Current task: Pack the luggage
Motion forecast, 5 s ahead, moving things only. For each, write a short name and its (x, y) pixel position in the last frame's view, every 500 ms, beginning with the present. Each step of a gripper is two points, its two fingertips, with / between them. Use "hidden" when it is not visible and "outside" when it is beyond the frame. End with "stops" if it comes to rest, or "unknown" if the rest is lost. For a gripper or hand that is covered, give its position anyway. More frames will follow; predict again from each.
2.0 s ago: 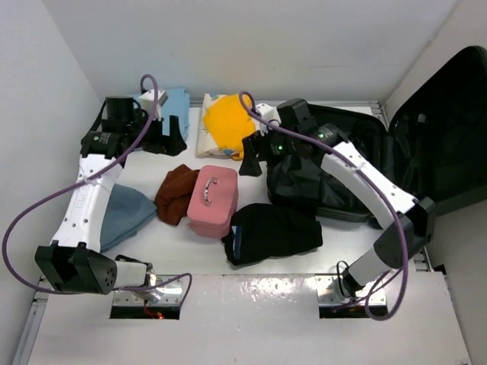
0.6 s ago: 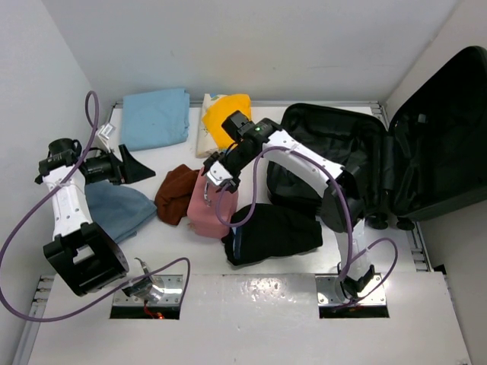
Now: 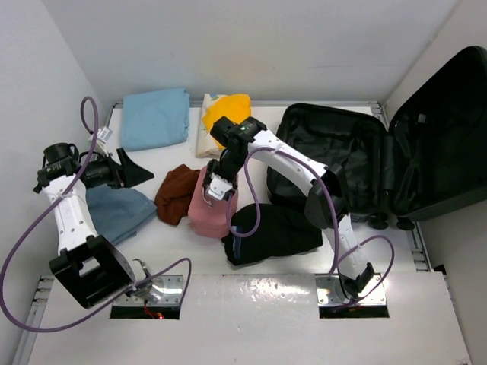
pink vanity case: (213, 202) (221, 201) (226, 201) (221, 167) (262, 133) (329, 126) (345, 143) (363, 139) (358, 137) stops
robot's left gripper: (139, 174)/(152, 174) (140, 175)/(153, 175) (143, 174)/(154, 175) (149, 163)/(161, 166) (169, 136)/(182, 143) (186, 131)/(199, 137) (189, 133)/(201, 138) (191, 135)/(203, 139) (192, 134)/(203, 137) (192, 134)/(203, 136) (193, 135)/(206, 139)
robot's right gripper: (214, 193)/(205, 187) (215, 185)/(215, 185) (221, 178)/(221, 178) (223, 139)/(223, 139) (282, 107)/(282, 107) (341, 99)/(341, 99) (368, 119)/(368, 119) (380, 115)/(380, 115) (376, 107)/(376, 107) stops

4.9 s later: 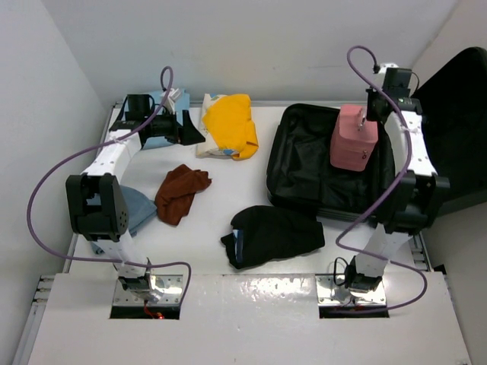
light blue folded cloth: (155, 119) (155, 119) (155, 119) (155, 119) (155, 119) (155, 119) (155, 119) (161, 118) (203, 115) (254, 127) (292, 136)
yellow and cream garment: (226, 127) (226, 127) (226, 127) (226, 127) (226, 127) (226, 127) (226, 127) (226, 127) (230, 131) (246, 136) (256, 138)
robot's left gripper: (192, 134)/(205, 138) (194, 137)/(207, 141) (193, 137)/(205, 141) (184, 135)/(201, 139) (159, 115)/(178, 129) (143, 136)/(154, 154) (144, 127)/(151, 145) (160, 136)/(160, 136) (208, 112)/(209, 112) (270, 122)/(271, 122) (323, 133)/(324, 133)
robot's right gripper: (372, 114)/(374, 114) (362, 93)/(362, 93) (369, 121)/(369, 121) (347, 94)/(363, 98) (309, 136)/(328, 127) (311, 135)/(331, 126) (315, 134)/(335, 125) (321, 133)/(342, 126) (340, 131)/(361, 129) (360, 132)/(382, 134) (373, 136)/(394, 140)

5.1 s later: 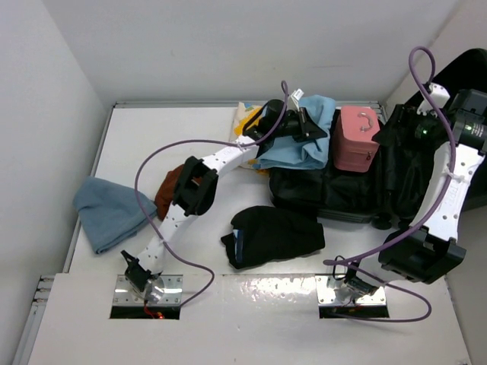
light blue folded cloth: (298, 137) (307, 142) (317, 146) (311, 145) (303, 142) stops
yellow and cream garment: (256, 138) (256, 138) (256, 138) (251, 135) (244, 133) (244, 133) (244, 133) (244, 132) (320, 129) (327, 184) (321, 181)
robot's left gripper: (327, 134)/(327, 134) (352, 143)/(352, 143) (322, 149)/(322, 148) (290, 122)/(305, 116) (233, 83)/(254, 79) (208, 135)/(227, 130) (229, 130)/(242, 123) (236, 125)/(237, 125) (292, 135)/(293, 136) (315, 170)/(316, 184) (304, 140)/(310, 171)
robot's right gripper: (375, 138)/(397, 142) (378, 140)/(400, 144) (364, 138)/(385, 140) (324, 156)/(341, 151) (299, 155)/(313, 149) (289, 161)/(307, 154) (298, 136)/(320, 129) (322, 139)/(342, 136) (366, 143)/(392, 143) (371, 161)/(395, 162) (344, 176)/(352, 175)

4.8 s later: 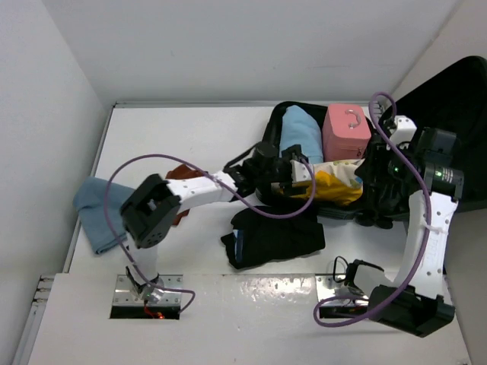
grey-blue folded cloth: (112, 213) (112, 213) (112, 213) (112, 213) (112, 213) (113, 212) (148, 182) (246, 141) (305, 125) (301, 133) (300, 133)
rust brown cloth: (180, 193) (180, 193) (180, 193) (180, 193) (180, 193) (180, 193) (193, 183) (209, 162) (220, 148) stops
robot's left gripper: (306, 158)/(309, 185) (196, 93)/(221, 103) (104, 193)/(127, 178) (87, 220)/(108, 203) (90, 237)/(110, 218) (94, 238)/(113, 222) (136, 184)/(138, 183) (243, 78)/(245, 78) (295, 132)/(297, 131) (280, 141)/(294, 138) (235, 107)/(254, 108)
robot's right gripper: (357, 171)/(370, 170) (325, 202)/(332, 200) (318, 168)/(338, 158) (310, 162)/(326, 150) (308, 153)/(325, 141) (309, 151)/(325, 139) (313, 153)/(328, 142) (340, 153)/(359, 149) (358, 144)/(379, 145) (309, 130)/(326, 127) (289, 121)/(306, 120)

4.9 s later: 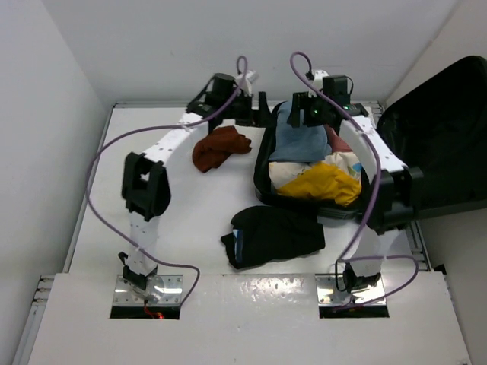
rust brown cloth: (220, 148) (220, 148) (219, 148) (254, 98) (310, 134) (314, 140) stops
black folded garment: (273, 236) (273, 236) (273, 236) (273, 236) (273, 236) (273, 236) (273, 236) (273, 236) (273, 236) (276, 232) (289, 200)
robot's left gripper: (257, 120)/(274, 122) (209, 112)/(230, 115) (214, 145)/(220, 147) (247, 96)/(249, 97) (305, 114)/(306, 115) (287, 141)/(300, 148) (244, 105)/(259, 124) (247, 199)/(247, 227) (277, 229)/(276, 256) (282, 234)/(281, 248) (293, 185)/(293, 186)
robot's right gripper: (290, 120)/(307, 119) (287, 129)/(306, 128) (295, 115)/(317, 111) (337, 153)/(360, 152) (350, 140)/(374, 144) (305, 132)/(320, 131) (296, 150)/(310, 150) (297, 122)/(320, 118) (327, 150)/(354, 147) (337, 154)/(363, 152) (343, 148)/(368, 149)

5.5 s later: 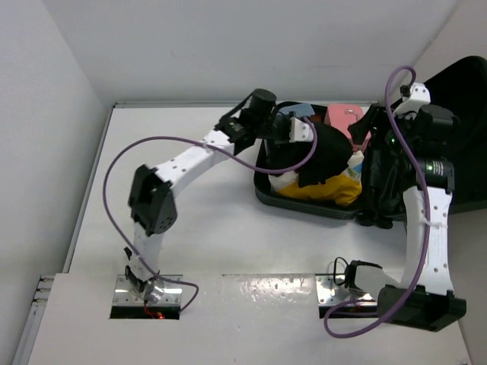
rust brown cloth: (313, 142) (313, 144) (313, 144) (313, 144) (313, 144) (313, 144) (313, 144) (313, 144) (313, 145) (313, 150) (314, 156)
black folded garment: (310, 152) (314, 165) (316, 168) (315, 167) (312, 165) (300, 165) (291, 167) (291, 167) (297, 162) (314, 145) (327, 132)
robot's left gripper: (305, 133)/(305, 134) (307, 177)/(307, 178) (322, 177)/(322, 178) (320, 172)/(319, 176) (306, 149)/(308, 172) (273, 111)/(284, 137) (275, 136)/(281, 159) (274, 140)/(272, 170) (283, 169)/(282, 173) (304, 107)/(305, 109) (313, 169)/(313, 172)
robot's right gripper: (352, 126)/(376, 129) (322, 137)/(341, 137) (309, 156)/(324, 156) (312, 162)/(326, 162) (311, 146)/(327, 145) (330, 126)/(349, 121) (288, 175)/(301, 158) (310, 159)/(329, 149) (329, 143)/(350, 138) (341, 139)/(366, 135) (348, 137)/(375, 135)

